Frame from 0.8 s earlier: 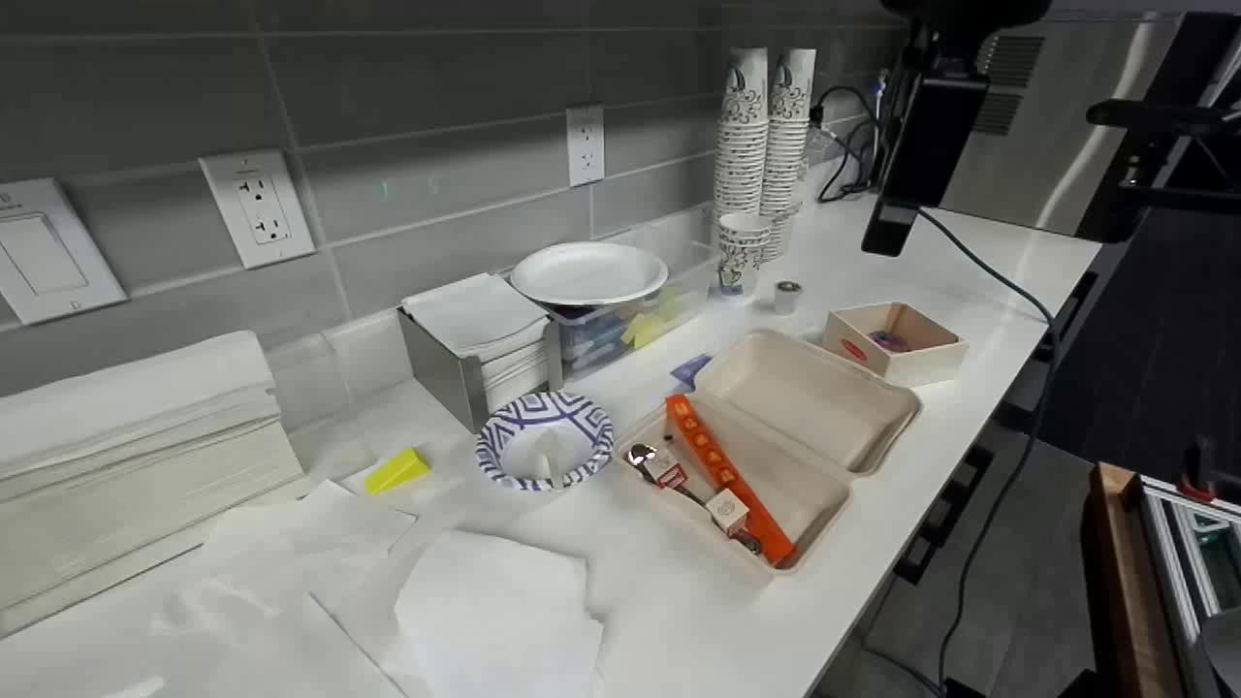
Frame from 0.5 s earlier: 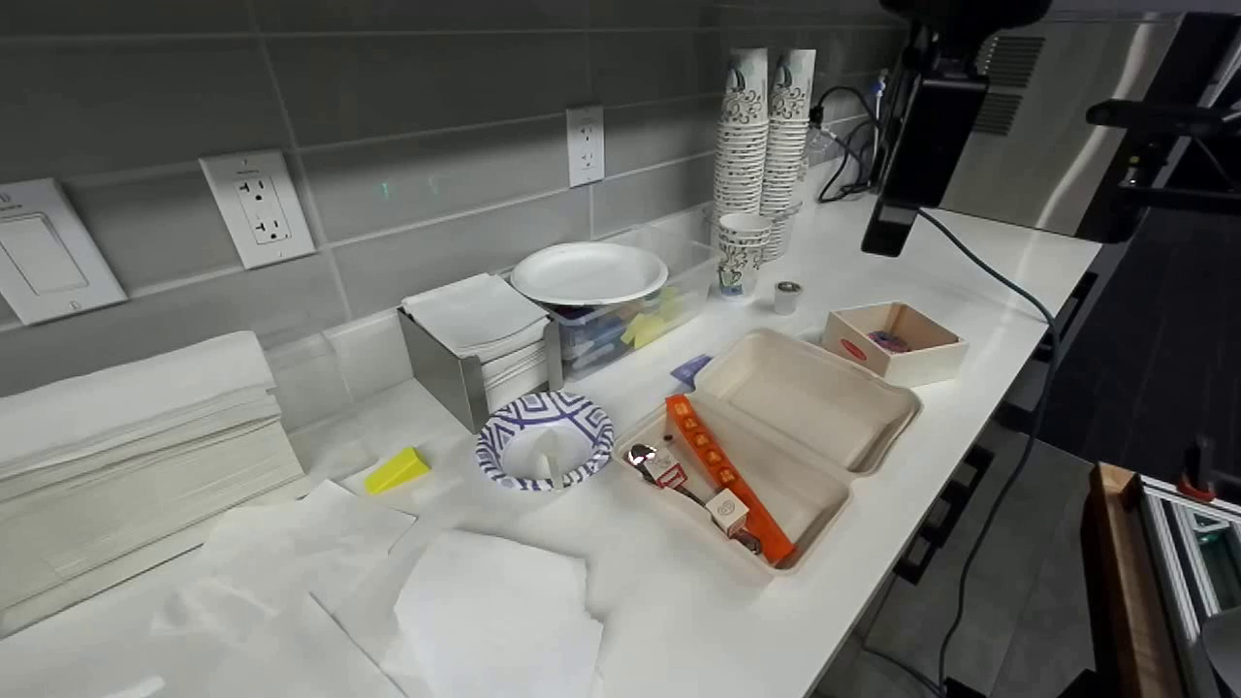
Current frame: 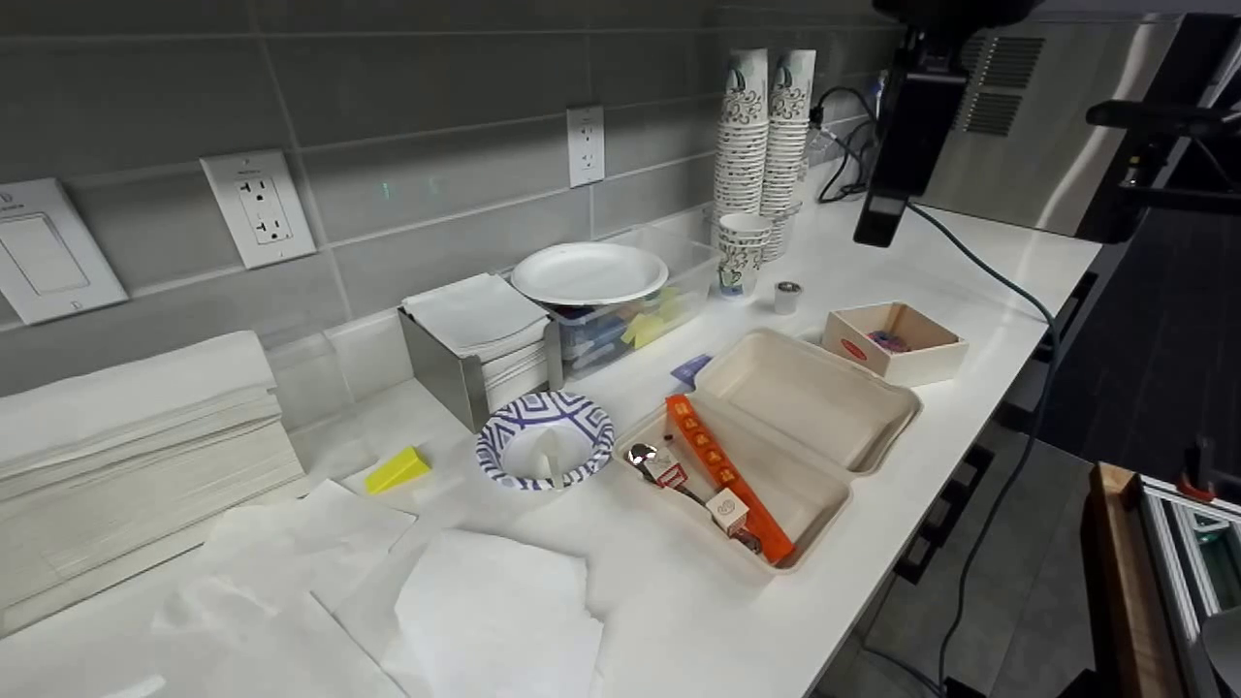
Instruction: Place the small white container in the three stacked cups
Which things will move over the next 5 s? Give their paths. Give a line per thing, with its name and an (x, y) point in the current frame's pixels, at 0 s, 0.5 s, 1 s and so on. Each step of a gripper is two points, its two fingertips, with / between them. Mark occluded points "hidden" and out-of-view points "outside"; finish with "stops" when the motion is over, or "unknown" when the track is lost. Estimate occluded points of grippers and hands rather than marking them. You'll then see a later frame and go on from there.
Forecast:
gripper: (877, 179)/(869, 238) (852, 188)/(821, 209) (841, 230)/(803, 246) (849, 247)/(811, 264) (845, 244)/(807, 259) (828, 251)/(791, 263) (806, 277)/(779, 288) (792, 288)/(770, 298) (791, 271)/(787, 273) (820, 262)/(805, 267) (816, 269)/(781, 280)

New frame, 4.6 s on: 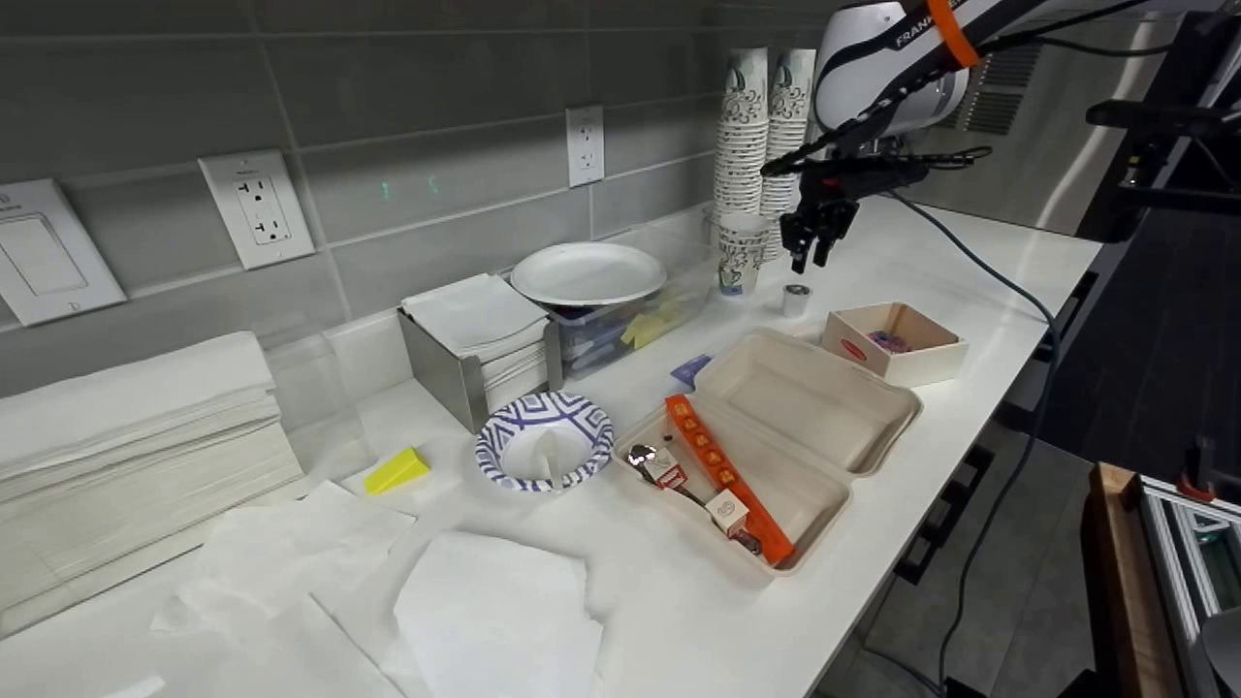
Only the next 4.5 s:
small white container: (795, 301) (794, 299) (794, 298) (793, 294) (791, 253) (788, 211) (770, 198) (754, 217) hidden hidden
gripper: (820, 264)/(801, 271) (817, 271)/(779, 282) (814, 291)/(781, 302) (799, 299)/(785, 304) (807, 261)/(796, 265) (811, 216)/(798, 220) (767, 202)/(755, 204) (767, 214)/(739, 220) (818, 199)/(777, 211) (842, 204)/(811, 222)

